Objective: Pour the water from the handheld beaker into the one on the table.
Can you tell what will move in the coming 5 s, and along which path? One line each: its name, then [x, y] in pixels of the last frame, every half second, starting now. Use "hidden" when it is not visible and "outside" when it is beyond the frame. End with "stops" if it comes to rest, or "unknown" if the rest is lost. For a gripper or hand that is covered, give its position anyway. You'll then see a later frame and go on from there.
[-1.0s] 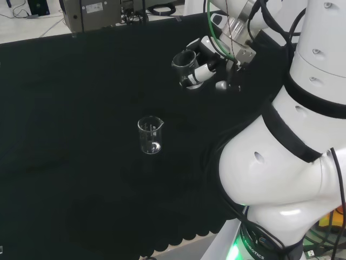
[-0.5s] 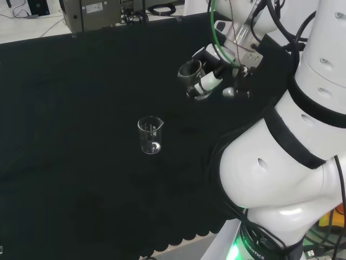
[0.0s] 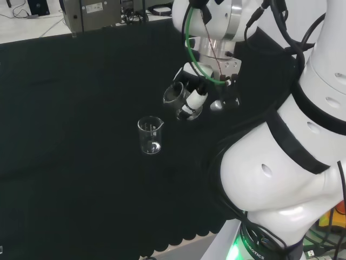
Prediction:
clear glass beaker: [182, 101] [179, 105] [176, 108] [175, 109] [173, 109] [172, 109] [164, 102] [161, 98] [170, 104] [173, 108] [171, 109]
robot's hand: [175, 106] [172, 111] [170, 114] [170, 117] [169, 116] [168, 115] [159, 110] [153, 94] [163, 104] [169, 115] [167, 114]

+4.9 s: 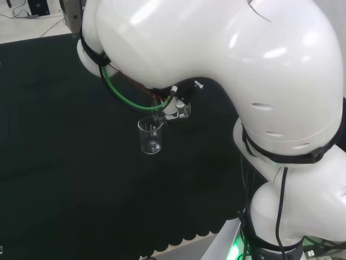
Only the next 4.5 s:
robot's hand: [167, 114] [164, 113] [163, 113] [163, 113] [164, 114] [164, 113] [163, 113] [163, 111] [162, 107] [163, 102]

